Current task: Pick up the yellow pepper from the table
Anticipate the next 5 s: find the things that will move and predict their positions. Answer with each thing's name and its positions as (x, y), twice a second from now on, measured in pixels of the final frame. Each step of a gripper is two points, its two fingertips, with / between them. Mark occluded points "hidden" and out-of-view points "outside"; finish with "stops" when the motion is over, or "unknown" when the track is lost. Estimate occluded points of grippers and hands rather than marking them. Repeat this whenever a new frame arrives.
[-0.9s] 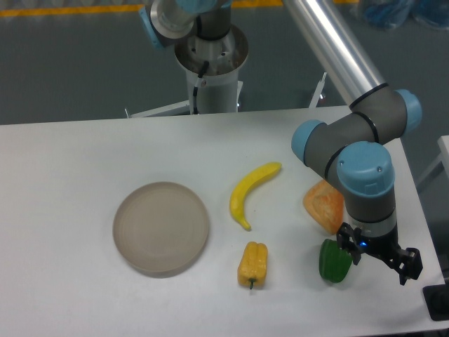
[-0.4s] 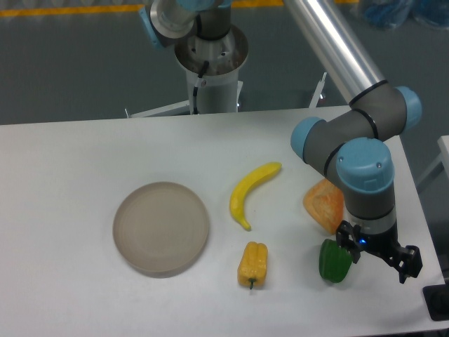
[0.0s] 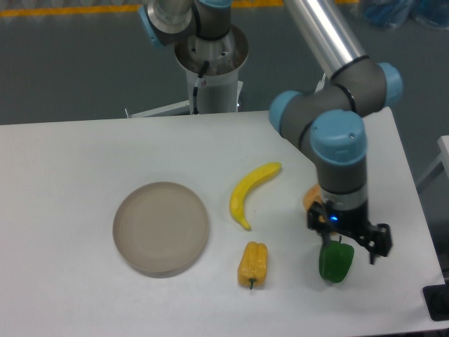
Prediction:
yellow pepper: (253, 265) (253, 265) (253, 265) (253, 265) (253, 265) (254, 265) (260, 265) (287, 257) (318, 239) (323, 236) (326, 234)
gripper: (373, 260)/(329, 244) (310, 248)/(267, 236) (288, 248)/(247, 238) (277, 261)/(238, 252) (274, 264)/(236, 255) (272, 267)/(244, 260) (267, 267)/(248, 262) (300, 260)/(279, 255) (337, 235)/(315, 229) stops

